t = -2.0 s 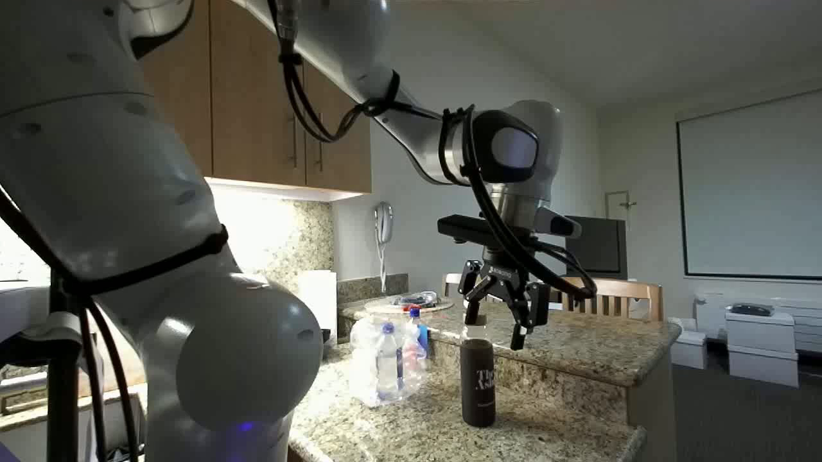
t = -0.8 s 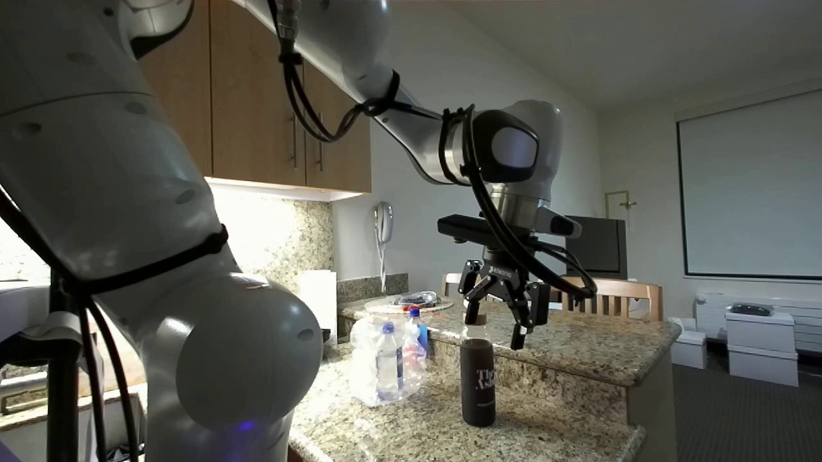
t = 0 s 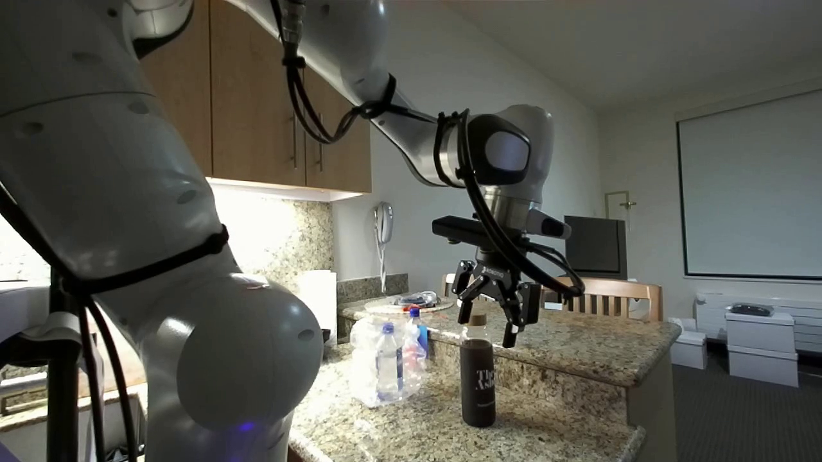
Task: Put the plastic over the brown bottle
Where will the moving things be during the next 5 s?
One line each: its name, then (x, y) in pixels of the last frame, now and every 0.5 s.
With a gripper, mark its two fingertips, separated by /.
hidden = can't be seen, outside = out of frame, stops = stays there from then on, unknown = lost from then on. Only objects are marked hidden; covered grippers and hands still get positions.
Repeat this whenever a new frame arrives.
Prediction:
gripper: (508, 347)/(466, 325) (448, 343)/(414, 328) (419, 314)/(387, 306) (402, 299)/(370, 295) (388, 302)/(355, 299) (379, 310)/(345, 307) (370, 326)/(337, 323) (376, 334)/(346, 333) (372, 333)/(358, 333) (369, 338)/(366, 338) (377, 331)/(373, 330)

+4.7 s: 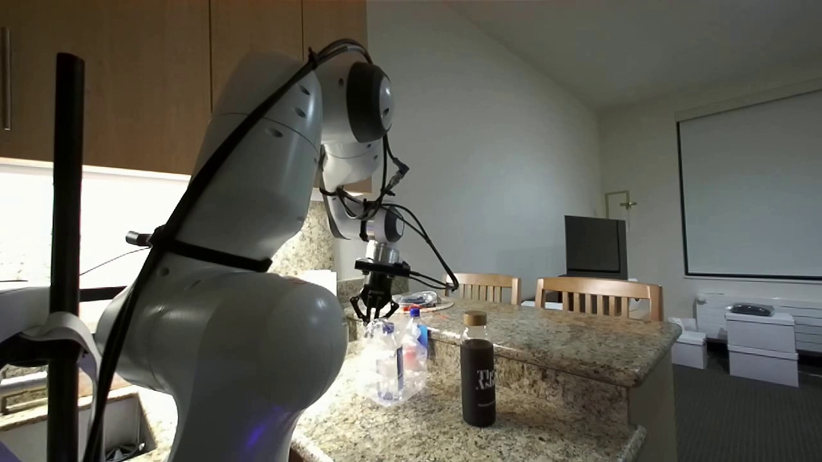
clear plastic wrap: (393, 361) (395, 350) (397, 340) (399, 316) (409, 292) (419, 267) (434, 256) (455, 263) (477, 270) (485, 280) (480, 293)
gripper: (371, 338)/(368, 337) (379, 326)/(376, 325) (386, 308)/(382, 307) (391, 284)/(387, 283) (394, 261)/(391, 261) (405, 237)/(402, 236) (419, 218)/(416, 218) (450, 210)/(448, 210) (470, 226)/(467, 226) (466, 246)/(463, 246) (457, 259)/(454, 259)

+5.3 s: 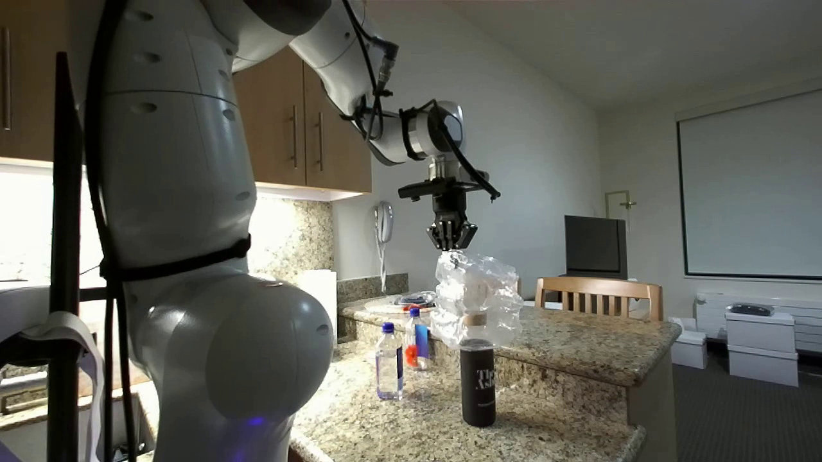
clear plastic wrap: (477, 300) (475, 327) (468, 344) (465, 356) (465, 359) (465, 359) (466, 360) (469, 363) (472, 368) (478, 373) (480, 374)
gripper: (454, 268)/(452, 268) (454, 293)/(451, 293) (454, 306)/(445, 305) (460, 303)/(435, 300) (475, 305)/(443, 301) (484, 312)/(453, 307) (492, 315)/(473, 311) (494, 313)/(491, 312) (502, 318)/(498, 317) (513, 330)/(509, 329) (521, 336)/(518, 335)

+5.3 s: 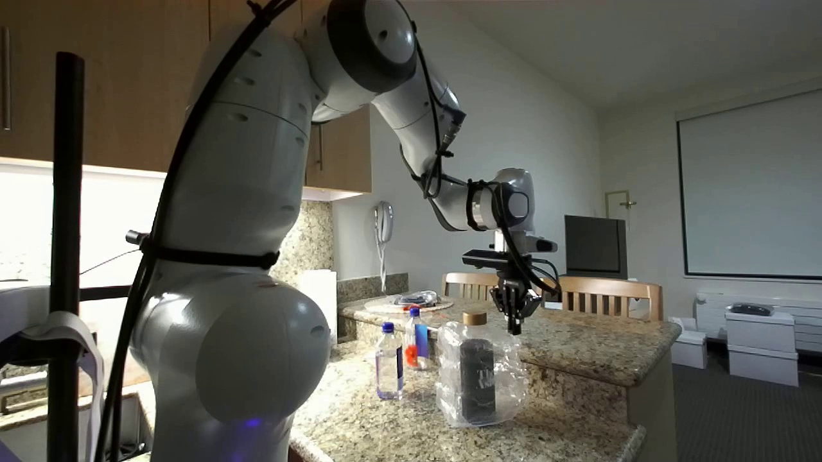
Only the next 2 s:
gripper: (517, 335)/(514, 334) (517, 331)/(504, 327) (519, 306)/(494, 299) (483, 285)/(458, 281) (438, 277)/(414, 276)

